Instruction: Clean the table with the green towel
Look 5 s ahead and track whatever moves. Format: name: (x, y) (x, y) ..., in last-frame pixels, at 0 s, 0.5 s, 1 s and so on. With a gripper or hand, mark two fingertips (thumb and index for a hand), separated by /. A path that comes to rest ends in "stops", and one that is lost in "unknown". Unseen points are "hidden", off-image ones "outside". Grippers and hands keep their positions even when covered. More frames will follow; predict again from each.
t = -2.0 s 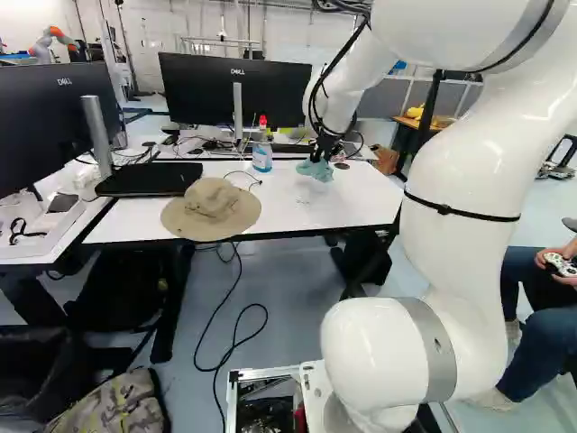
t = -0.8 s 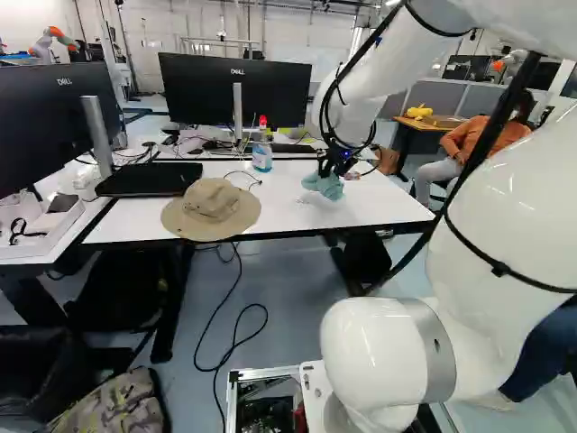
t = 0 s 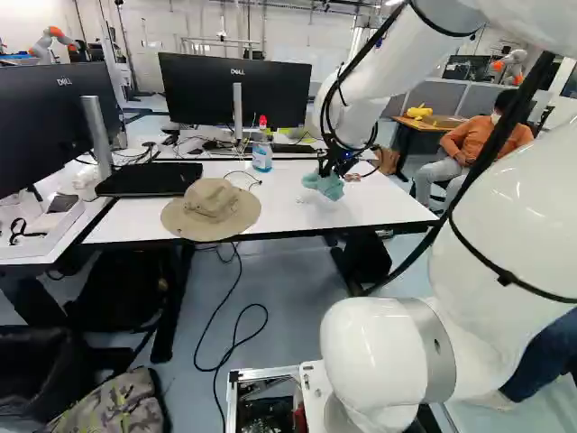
green towel: (324, 185) (319, 184) (315, 183) (305, 191) (304, 195) (305, 198) (306, 200) (307, 201) (306, 201) (303, 198) (295, 193)
human hand on the left: outside outside outside (557, 256)/(547, 265) (555, 256)/(545, 266) (554, 256)/(544, 268) (554, 256)/(544, 268) (554, 256)/(544, 268) (554, 256)/(543, 268) (549, 256)/(540, 267) (546, 252)/(537, 263)
human hand on the right: outside outside (571, 275)/(554, 280) (570, 273)/(553, 280) (569, 273)/(550, 279) (568, 272)/(549, 279) (568, 272)/(549, 278) (568, 272)/(549, 278) (568, 272)/(549, 278) (568, 268)/(548, 277) (566, 262)/(545, 272)
robot's right gripper: (322, 183)/(328, 184) (321, 182)/(327, 183) (314, 181)/(319, 181) (304, 188)/(309, 188) (304, 191)/(309, 191) (304, 196)/(310, 196) (305, 203)/(311, 203) (305, 203)/(311, 203) (305, 203)/(311, 202) (303, 196)/(308, 196) (295, 191)/(300, 191)

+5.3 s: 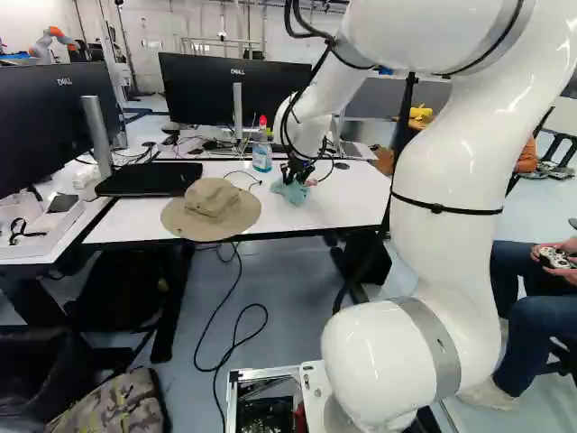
green towel: (289, 190) (282, 194) (290, 199) (302, 199) (302, 193) (294, 189) (288, 192) (287, 196) (300, 198) (304, 196) (303, 192)
human hand on the left: (545, 250)/(536, 261) (544, 248)/(536, 259) (544, 249)/(536, 260) (545, 250)/(536, 261) (546, 253)/(538, 264) (551, 256)/(543, 268) (557, 258)/(549, 269) (562, 260)/(555, 270) (569, 262)/(564, 270) (568, 256)/(561, 262) (557, 250)/(548, 256)
human hand on the right: (565, 259)/(544, 269) (564, 257)/(543, 267) (564, 257)/(543, 269) (563, 258)/(544, 270) (566, 264)/(547, 273) (570, 270)/(551, 276) (572, 273)/(552, 276) (573, 275)/(554, 276) (573, 273)/(558, 275) (568, 264)/(552, 266) (563, 252)/(545, 259)
robot's right gripper: (287, 190)/(292, 190) (281, 194)/(286, 194) (289, 200)/(294, 200) (301, 199)/(307, 199) (302, 193)/(307, 193) (292, 189)/(297, 189) (282, 191)/(287, 191) (286, 197)/(291, 196) (299, 198)/(305, 198) (302, 197)/(308, 196) (302, 191)/(308, 191)

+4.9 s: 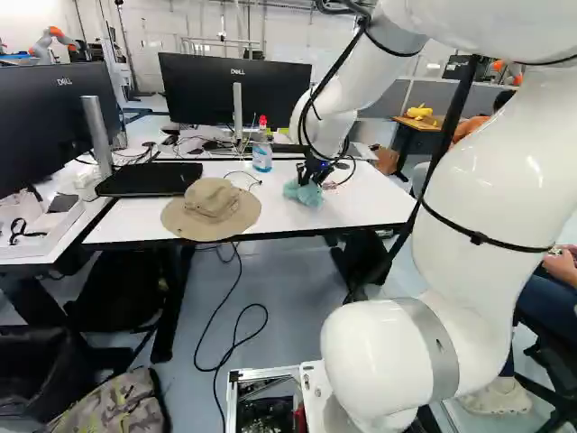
green towel: (303, 192) (305, 192) (312, 192) (320, 192) (322, 193) (333, 190) (346, 182) (361, 180) (374, 179) (388, 177) (398, 176)
human hand on the left: (557, 250)/(548, 256) outside outside outside outside outside outside outside outside outside (544, 250)/(536, 256)
human hand on the right: (563, 252)/(545, 259) outside outside outside outside outside outside outside outside outside (549, 253)/(533, 264)
robot's right gripper: (302, 191)/(308, 191) (304, 191)/(310, 191) (309, 194)/(315, 194) (318, 193)/(325, 193) (320, 195)/(326, 195) (331, 191)/(337, 192) (344, 183)/(350, 184) (359, 180)/(365, 181) (373, 177)/(380, 178) (386, 176)/(392, 177) (395, 173)/(401, 175)

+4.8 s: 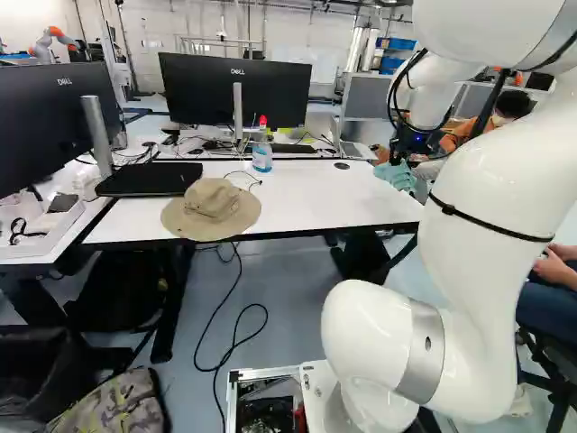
green towel: (396, 176) (402, 176) (394, 194) stops
human hand on the left: (547, 248)/(539, 254) (543, 252)/(533, 259) (546, 255)/(536, 261) (546, 255)/(536, 261) (546, 254)/(536, 261) (548, 255)/(538, 261) (556, 257)/(547, 263) outside outside outside outside
human hand on the right: (547, 252)/(535, 263) (554, 258)/(534, 270) (559, 262)/(537, 272) (555, 263)/(538, 271) (554, 264)/(538, 271) (554, 265)/(538, 272) (554, 266)/(543, 274) outside outside outside outside
robot's right gripper: (391, 174)/(398, 176) (397, 173)/(403, 174) (390, 170)/(413, 175) (383, 166)/(422, 174) (380, 166)/(418, 174) (370, 167)/(407, 175) (356, 170)/(392, 177) (338, 175)/(374, 180) (320, 181)/(356, 185) (308, 188)/(345, 190) (300, 194)/(338, 194)

